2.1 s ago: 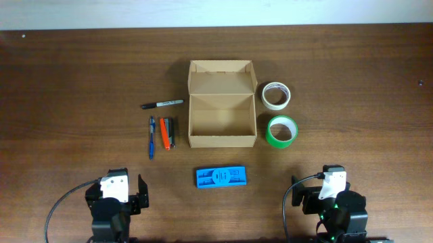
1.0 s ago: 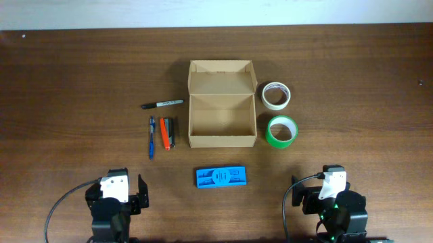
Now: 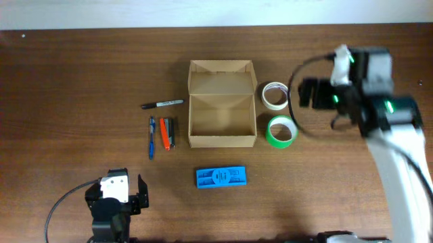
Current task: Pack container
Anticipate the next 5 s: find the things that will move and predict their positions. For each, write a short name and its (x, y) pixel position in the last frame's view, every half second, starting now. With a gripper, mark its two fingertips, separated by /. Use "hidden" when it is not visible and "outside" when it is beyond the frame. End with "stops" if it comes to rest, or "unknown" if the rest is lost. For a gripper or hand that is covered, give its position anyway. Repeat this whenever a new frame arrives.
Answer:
white masking tape roll: (276, 96) (276, 96) (276, 96) (276, 96) (279, 97) (285, 78) (229, 89) (206, 107) (206, 112) stops
robot's right gripper: (300, 86)/(336, 88) (285, 76)/(315, 79) (282, 91)/(306, 97) (285, 99)/(300, 104) (291, 101)/(291, 101) (298, 85)/(298, 85) (228, 85)/(228, 85) (214, 96)/(215, 96) (208, 99)/(208, 99) (209, 103)/(209, 103) (210, 103)/(210, 102)

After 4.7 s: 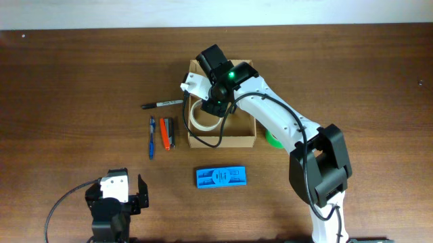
green tape roll: (281, 132) (281, 132) (281, 132) (281, 132) (281, 132) (281, 132) (281, 132) (281, 132) (279, 133) (269, 118) (245, 82)
robot's right gripper: (209, 103)/(209, 103) (212, 103)/(213, 103) (212, 105)/(212, 105) (210, 114)/(215, 102) (210, 114)/(215, 101) (234, 83)/(251, 66) (293, 102)/(321, 104) (279, 131)/(305, 136) (281, 137)/(298, 142) (290, 130)/(290, 130) (257, 72)/(258, 72)

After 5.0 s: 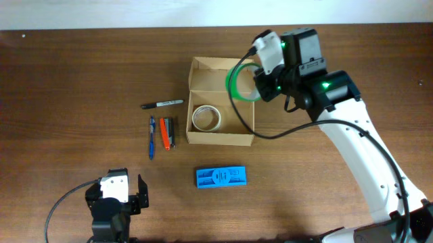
green tape roll: (245, 82) (242, 88) (239, 95) (238, 103) (236, 110) (236, 112) (234, 116) (235, 114) stops
robot's right gripper: (257, 72)/(258, 72) (249, 81)/(249, 81) (245, 85)/(245, 84) (240, 96)/(240, 96) (241, 100)/(241, 100) (241, 101)/(241, 101) (239, 106)/(242, 100) (234, 115)/(245, 92) (220, 109)/(232, 82) (242, 140)/(255, 108) (257, 182)/(269, 150)

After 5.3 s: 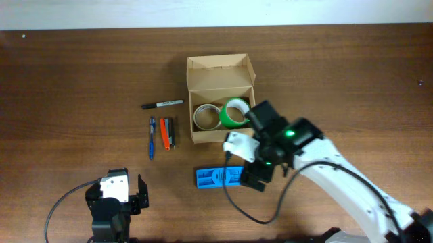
blue plastic whiteboard eraser: (221, 177) (221, 177) (221, 177) (221, 177) (221, 177) (221, 175) (216, 169) (206, 147) (209, 120) (209, 104) (209, 109)
robot's right gripper: (243, 184)/(253, 153) (222, 201)/(225, 171) (227, 189)/(231, 159) (226, 187)/(231, 156) (222, 187)/(226, 159) (222, 185)/(225, 165) (221, 183)/(223, 169) (201, 155)/(203, 140) (199, 117)/(208, 105) (206, 105)/(216, 95) (207, 112)/(217, 102)

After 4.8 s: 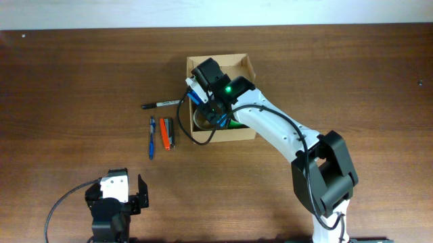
robot's right gripper: (207, 111)/(216, 102) (212, 113)/(222, 103) (211, 118)/(225, 106) (209, 120)/(225, 106) (208, 118)/(233, 95) (241, 116)/(274, 88) (285, 156)/(324, 133) (284, 172)/(319, 152) stops

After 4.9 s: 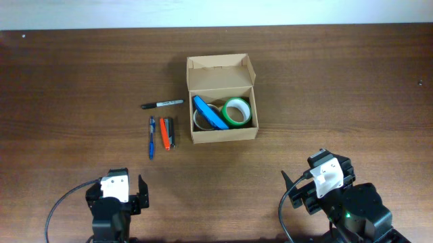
orange and black stapler: (167, 133) (167, 133) (167, 133) (167, 133) (167, 133) (167, 133) (167, 133) (168, 124) (170, 112) (171, 100) (191, 100)
robot's left gripper: (103, 181)/(139, 179) (113, 147)/(150, 151) (129, 120)/(162, 123) (150, 125)/(179, 125) (151, 136)/(179, 129) (152, 135)/(181, 128) (160, 136)/(182, 132) (162, 142)/(174, 140) (164, 140)/(171, 139) (172, 104)/(180, 103) (215, 95)/(223, 91)

